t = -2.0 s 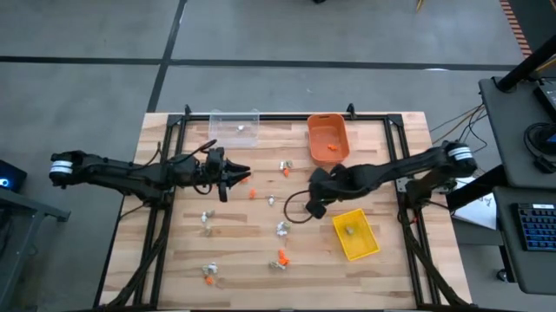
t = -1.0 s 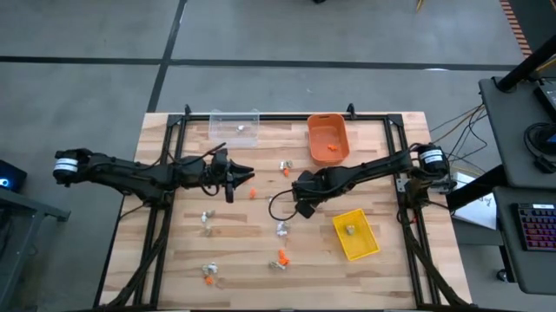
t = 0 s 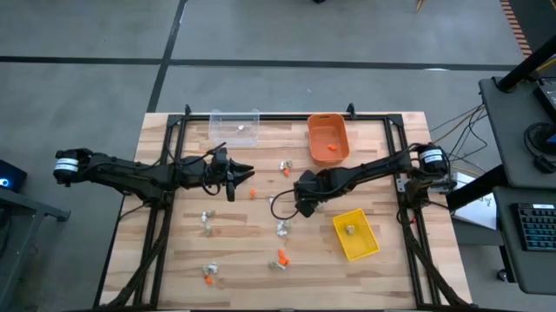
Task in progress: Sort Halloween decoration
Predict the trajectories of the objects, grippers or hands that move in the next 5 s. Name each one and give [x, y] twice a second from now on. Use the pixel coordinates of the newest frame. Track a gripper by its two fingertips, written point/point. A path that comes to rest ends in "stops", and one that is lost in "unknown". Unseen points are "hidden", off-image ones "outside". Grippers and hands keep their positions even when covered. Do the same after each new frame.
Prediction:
robot's left gripper: [254, 168]/[255, 172] [253, 166]/[254, 170] [253, 165]/[254, 169] [253, 164]/[254, 168] [253, 164]/[254, 168] [253, 164]/[254, 168] [253, 164]/[254, 168] [253, 165]/[254, 168] [254, 174]/[255, 178] [269, 185]/[270, 188] [272, 195]/[275, 198]
robot's right gripper: [309, 197]/[315, 191] [310, 196]/[315, 191] [310, 196]/[310, 195] [298, 190]/[299, 189] [298, 152]/[298, 151] [326, 132]/[326, 131] [324, 134]/[327, 132] [320, 131]/[327, 126] [312, 139]/[317, 133] [314, 173]/[317, 166] [321, 182]/[323, 176]

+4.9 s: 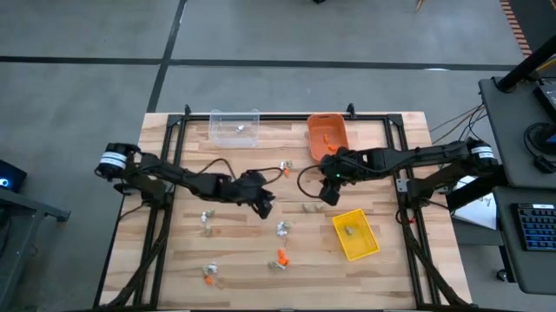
robot's left gripper: [273, 195]/[275, 197] [269, 198]/[271, 201] [268, 199]/[271, 202] [272, 196]/[276, 199] [271, 197]/[275, 201] [270, 196]/[274, 200] [272, 202]/[272, 202] [262, 181]/[262, 181] [235, 134]/[235, 134] [230, 125]/[230, 125] [233, 129]/[233, 129]
robot's right gripper: [320, 182]/[323, 176] [322, 186]/[324, 181] [322, 198]/[323, 193] [320, 198]/[321, 193] [320, 198]/[321, 193] [319, 197]/[320, 193] [319, 197]/[320, 193] [317, 197]/[318, 193] [316, 196]/[316, 193] [314, 192]/[316, 188] [315, 192]/[316, 188]

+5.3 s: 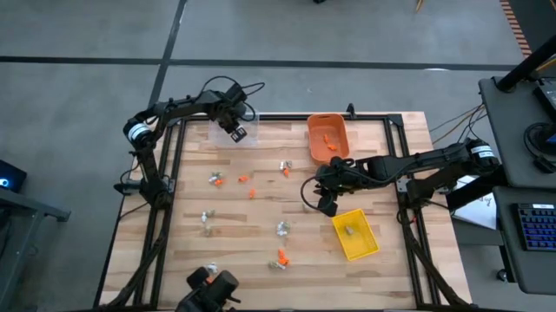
orange pumpkin decoration: [243, 179] [243, 179] [243, 179] [243, 179] hidden hidden hidden [243, 180] [249, 182] [259, 186] [268, 189]
robot's left gripper: [231, 127]/[232, 128] [228, 127]/[231, 130] [230, 128]/[233, 131] [242, 154]/[244, 159] [242, 182]/[243, 187] [242, 180]/[243, 188] [242, 176]/[244, 186] [242, 174]/[244, 183] [242, 177]/[244, 183] [248, 180]/[248, 181] [269, 188]/[269, 188]
robot's right gripper: [314, 192]/[315, 188] [313, 192]/[314, 188] [313, 192]/[314, 188] [313, 192]/[314, 188] [313, 192]/[314, 189] [313, 194]/[314, 190] [311, 193]/[313, 189] [311, 193]/[312, 189] [311, 193]/[312, 189] [310, 194]/[311, 189] [293, 190]/[293, 186]

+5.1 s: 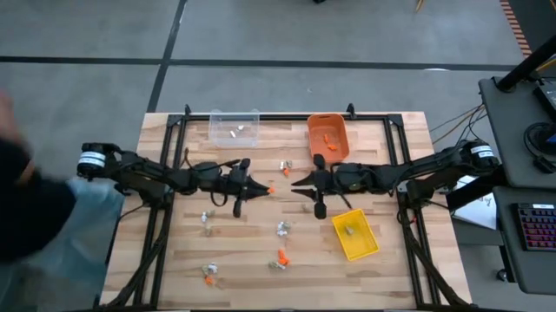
orange pumpkin decoration: [270, 190] [284, 191] [290, 191] [290, 191] [290, 189] hidden hidden hidden hidden hidden hidden
robot's left gripper: [270, 192]/[270, 192] [284, 192]/[284, 192] [291, 191]/[291, 191] [291, 191]/[291, 191] [291, 189]/[291, 197] [284, 192]/[285, 203] [282, 193]/[284, 203] [280, 194]/[282, 204] [269, 196]/[272, 205] [247, 184]/[251, 194] [218, 195]/[222, 205]
robot's right gripper: [291, 190]/[291, 186] [290, 194]/[289, 188] [290, 193]/[289, 187] [290, 192]/[289, 188] [289, 190]/[289, 190] [309, 153]/[309, 153] [336, 129]/[336, 129] [330, 130]/[334, 127] [327, 127]/[332, 123] [317, 141]/[320, 137] [315, 165]/[316, 161]

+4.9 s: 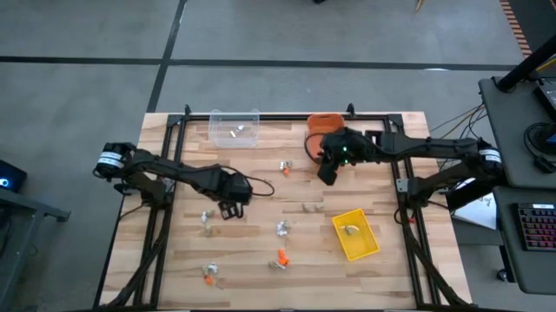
gray skull decoration: [210, 213] hidden hidden hidden hidden hidden hidden [296, 200] stops
robot's left gripper: [222, 190]/[226, 200] [208, 203]/[213, 212] [208, 205]/[212, 214] [208, 208]/[211, 215] [221, 206]/[221, 207] [269, 207]/[269, 208] [290, 202]/[290, 204] [298, 201]/[298, 203] [298, 198]/[298, 199] stops
robot's right gripper: [315, 160]/[317, 156] [313, 175]/[314, 171] [313, 175]/[314, 171] [313, 175]/[314, 171] [314, 176]/[315, 173] [308, 199]/[308, 195] [300, 206]/[300, 200] [295, 211]/[294, 197] [293, 208]/[293, 198] [293, 203]/[293, 200] [293, 203]/[293, 199]

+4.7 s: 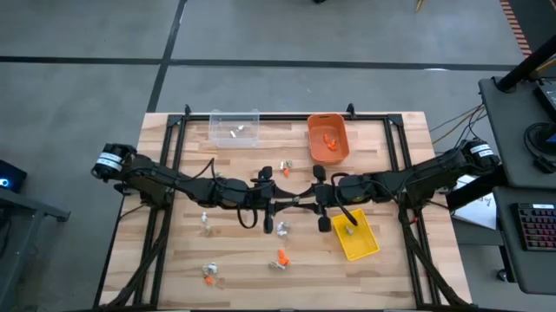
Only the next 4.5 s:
gray skull decoration: [296, 199] [299, 198] [305, 196] [313, 196] hidden hidden hidden hidden hidden hidden
robot's left gripper: [298, 197]/[298, 201] [297, 195]/[298, 204] [299, 196]/[299, 200] [327, 207]/[327, 210] [335, 210]/[335, 213] [321, 210]/[320, 213] [311, 206]/[311, 209] [279, 190]/[279, 193] [245, 177]/[245, 180] [242, 176]/[242, 179]
robot's right gripper: [293, 204]/[293, 199] [294, 203]/[293, 199] [303, 201]/[303, 197] [313, 203]/[312, 199] [331, 203]/[330, 199] [339, 203]/[339, 200] [379, 193]/[381, 191] [390, 197]/[390, 197] stops

